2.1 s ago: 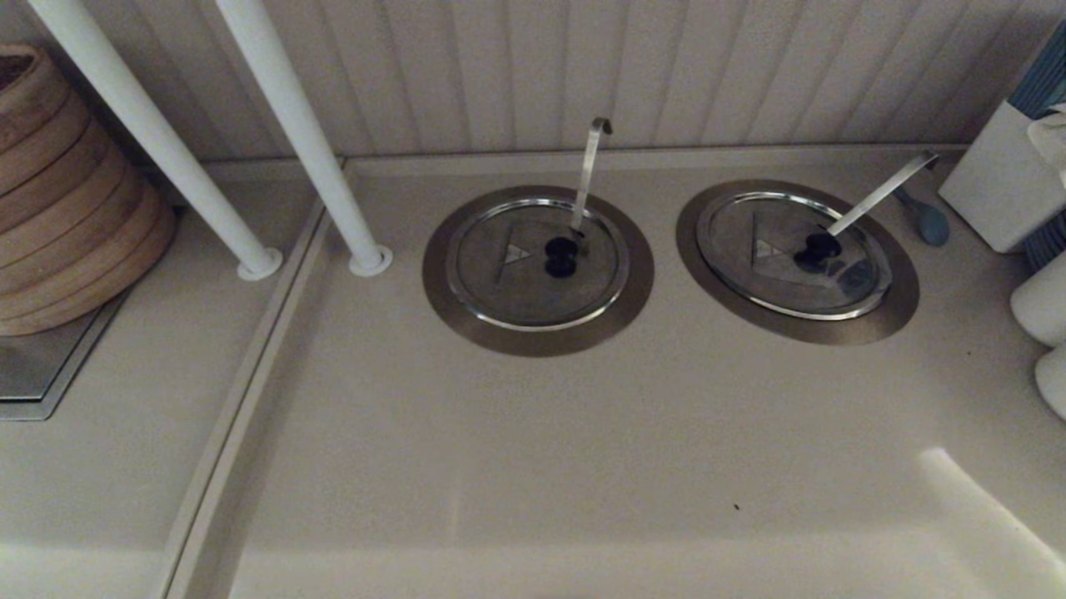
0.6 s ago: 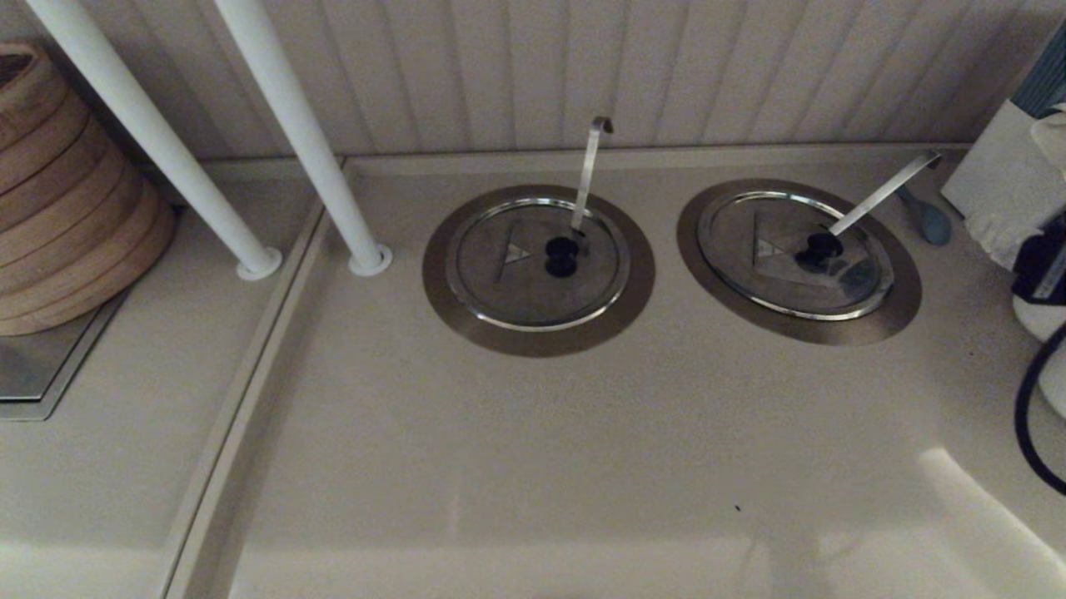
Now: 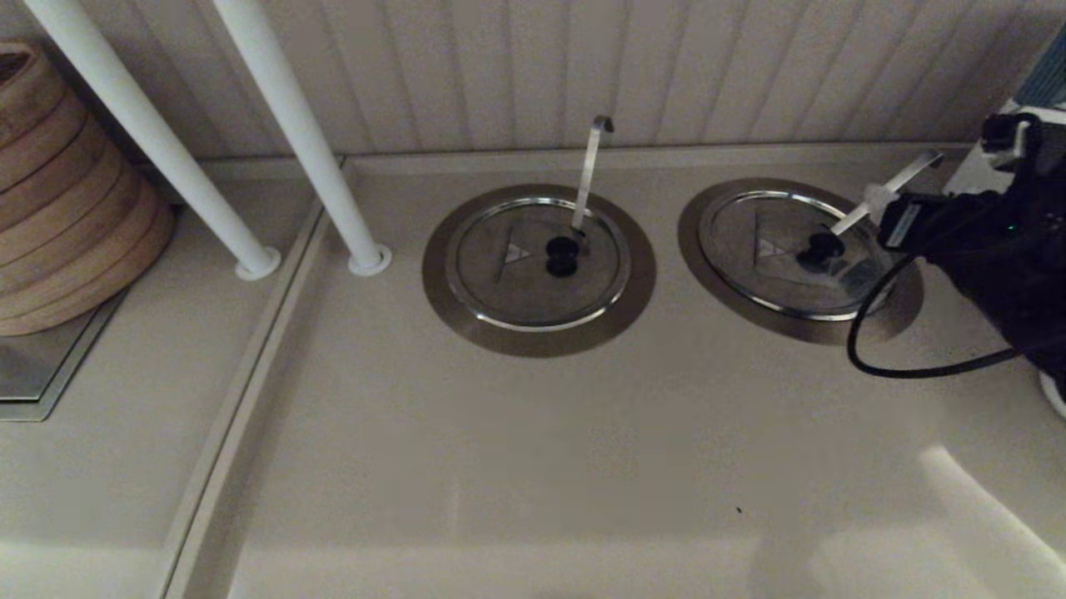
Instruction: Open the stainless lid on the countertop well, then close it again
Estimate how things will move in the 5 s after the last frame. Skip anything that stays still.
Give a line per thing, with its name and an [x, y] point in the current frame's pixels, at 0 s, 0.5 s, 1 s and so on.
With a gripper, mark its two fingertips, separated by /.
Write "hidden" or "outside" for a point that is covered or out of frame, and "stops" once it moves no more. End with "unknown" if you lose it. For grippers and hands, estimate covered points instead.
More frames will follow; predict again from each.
robot's right gripper: [871, 194]/[947, 203] [816, 207]/[883, 214] [802, 222]/[863, 231] [796, 240]/[854, 249] [777, 233]/[834, 244] [781, 223]/[839, 234] [782, 204]/[842, 214] [774, 189]/[836, 197] [753, 184]/[816, 191] [727, 185]/[790, 191] [707, 187]/[771, 193]

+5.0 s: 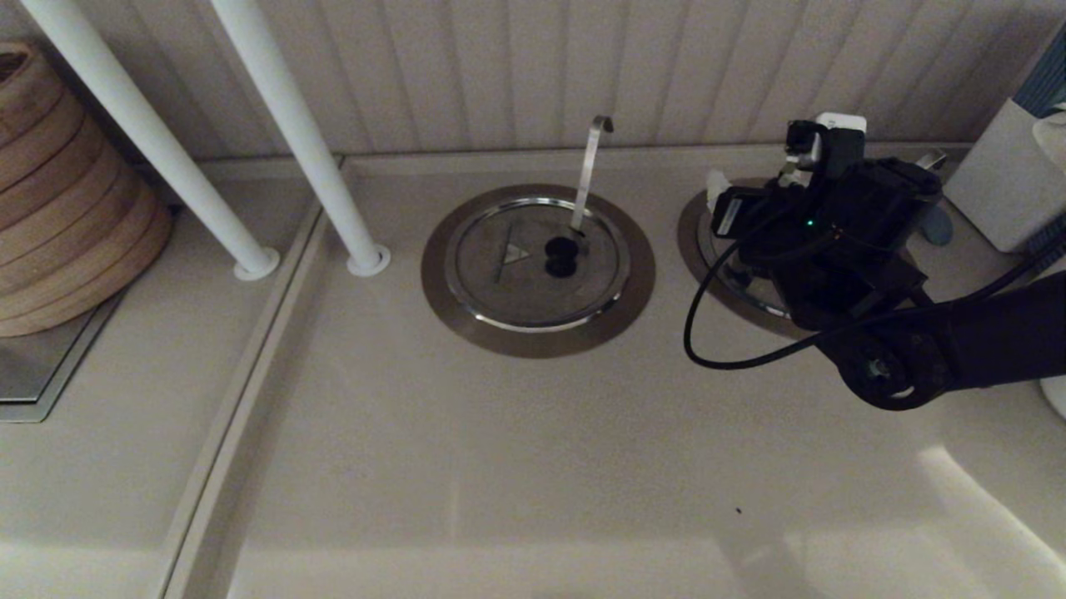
steel ladle with hooked handle: [855, 215] [842, 205] [838, 205] [838, 205] [838, 205] [838, 205] [838, 205] [838, 205] [839, 204] [845, 194] [854, 177]
robot's right gripper: [707, 187]/[771, 193] [675, 194]/[738, 198] [637, 193]/[704, 194] [756, 100]/[828, 103] [822, 134]/[895, 135] [833, 161]/[901, 160] [828, 175]/[894, 176] [820, 195]/[882, 195] [829, 194]/[853, 194] [845, 163]/[847, 163] [874, 125]/[876, 125]

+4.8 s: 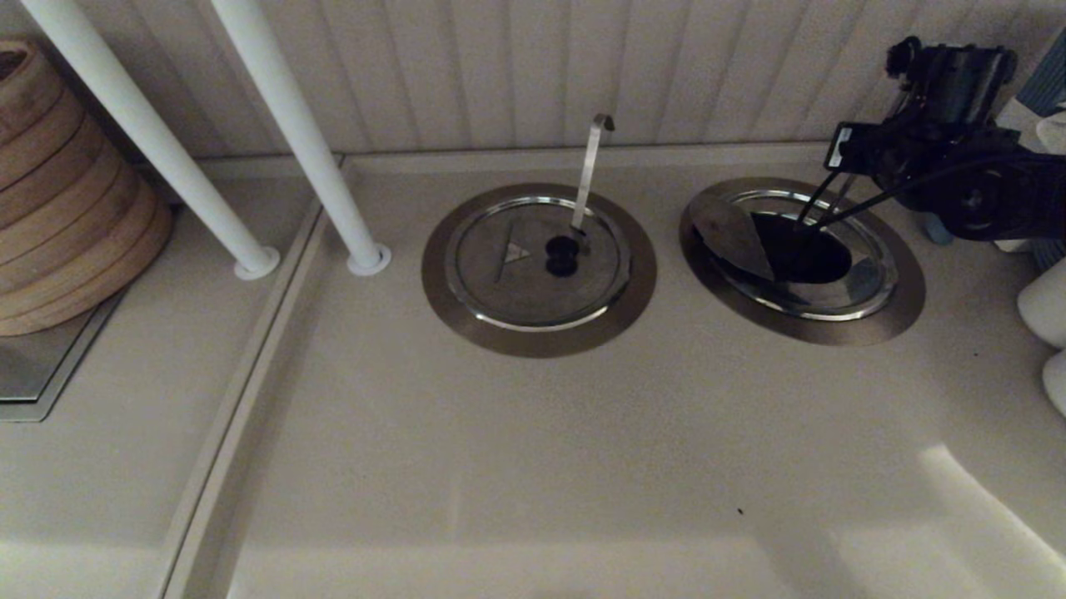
steel ladle with hooked handle: [849, 183] [860, 167] [877, 165] [890, 173] [867, 169] [837, 165] [826, 168] [845, 179] [839, 183] [827, 185] [839, 181]
robot's right gripper: [862, 142]/[865, 142] [892, 103]/[894, 104] [877, 118]/[879, 118] [905, 145]/[907, 145] [866, 122]/[868, 123] [842, 130]/[844, 130] [818, 135]/[820, 136] [840, 151]/[842, 151] [856, 145]/[858, 145] [829, 145]/[831, 146] [856, 158]/[858, 158]

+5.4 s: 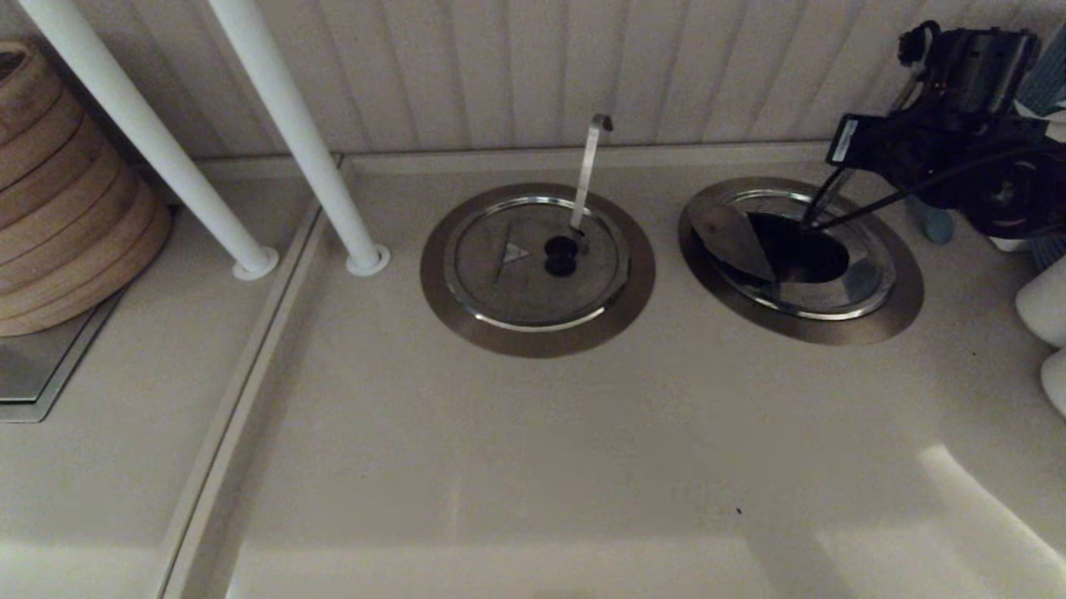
steel ladle with hooked handle: [849, 178] [831, 184] [866, 189] [854, 189] [838, 190] [834, 197] [836, 203] stops
robot's right gripper: [856, 137]/[858, 137] [825, 149]/[827, 150] [871, 157]/[873, 157] [856, 146]/[857, 146] [835, 157]/[837, 157] [816, 166]/[849, 169] [801, 172]/[862, 179] [799, 172]/[873, 179] [812, 187]/[897, 191] [808, 239]/[902, 221] [761, 262]/[849, 214]

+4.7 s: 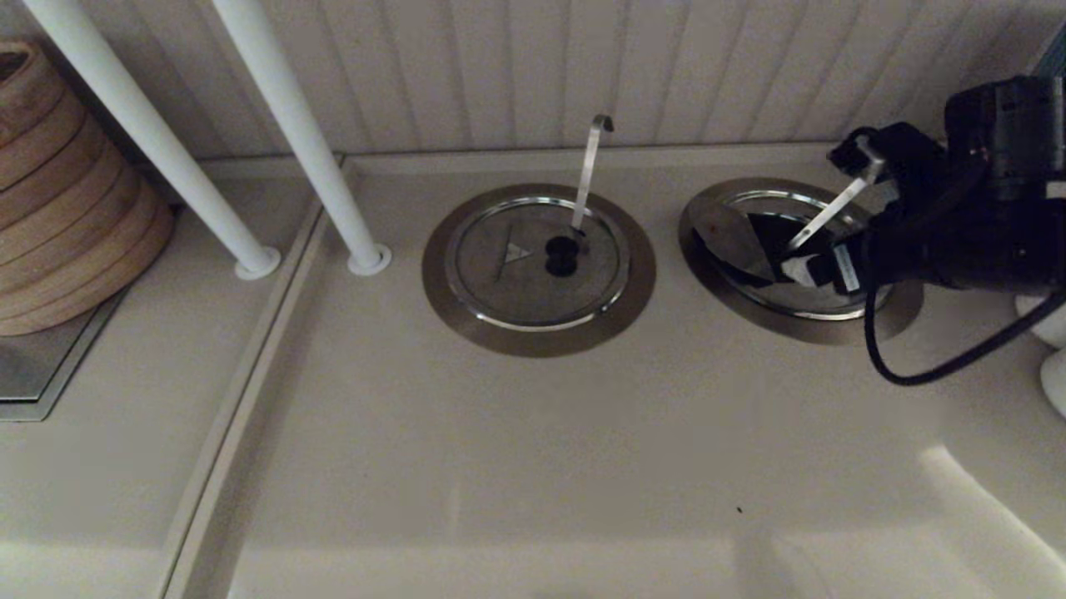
robot's right gripper: [789, 264]/[880, 230] [748, 254]/[836, 206] [705, 274]/[783, 228] [696, 280]/[771, 235] [702, 266]/[780, 223] [703, 261]/[781, 218] [708, 257]/[787, 214] [716, 243]/[798, 202] [722, 221]/[809, 183] [733, 215]/[821, 178] [746, 206]/[837, 169]

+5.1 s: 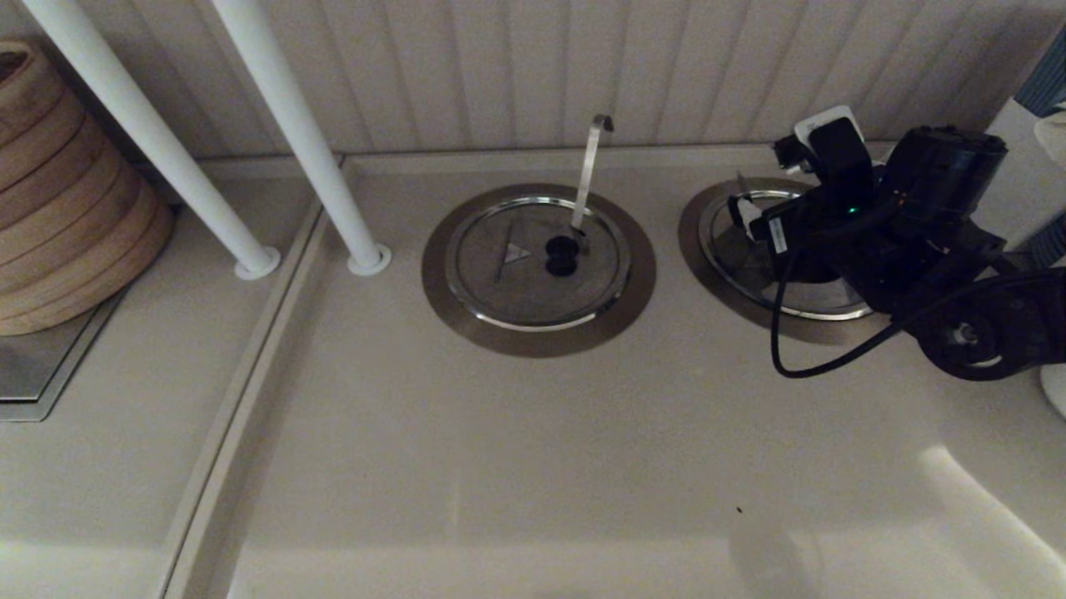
robot's right gripper: [750, 203]/[842, 166] [768, 195]/[865, 156] [795, 192]/[896, 150] [818, 192]/[923, 148] [825, 192]/[931, 148] [839, 172]/[939, 135] [975, 164]/[992, 161] outside outside outside outside

